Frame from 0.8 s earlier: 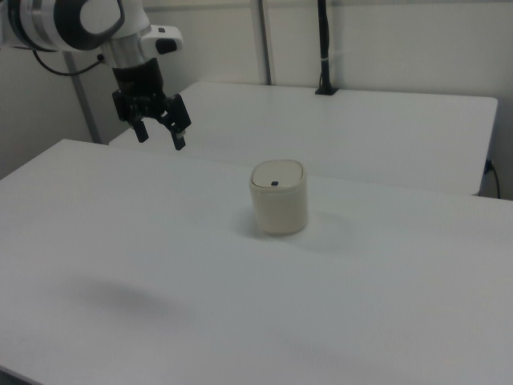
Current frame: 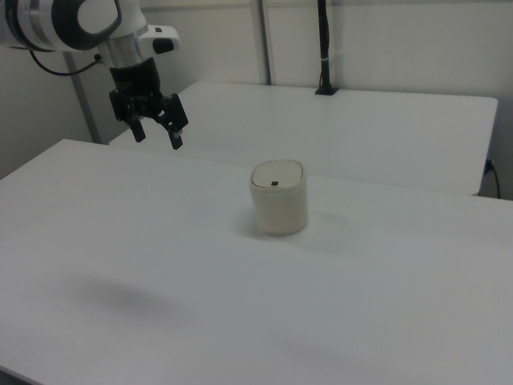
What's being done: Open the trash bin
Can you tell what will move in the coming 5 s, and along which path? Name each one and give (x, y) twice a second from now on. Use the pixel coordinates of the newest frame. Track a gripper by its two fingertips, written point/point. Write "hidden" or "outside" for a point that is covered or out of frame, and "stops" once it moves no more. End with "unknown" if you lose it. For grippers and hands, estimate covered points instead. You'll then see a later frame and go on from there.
gripper: (178, 147)/(144, 141) (178, 147)/(144, 141) (178, 147)/(144, 141) (181, 147)/(145, 145) (180, 142)/(176, 141) (223, 139)/(223, 139) (263, 151)/(263, 151) (280, 171)/(279, 170) (282, 180)/(281, 180) (281, 157)/(281, 157) (257, 125)/(256, 125)

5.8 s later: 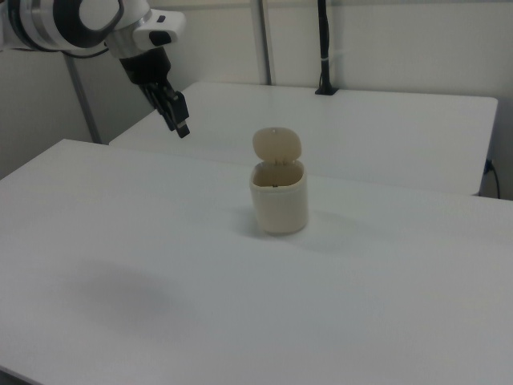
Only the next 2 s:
gripper: (185, 135)/(176, 129) (174, 142)/(145, 131) (169, 146)/(139, 137) (173, 148)/(143, 138) (181, 147)/(152, 138)

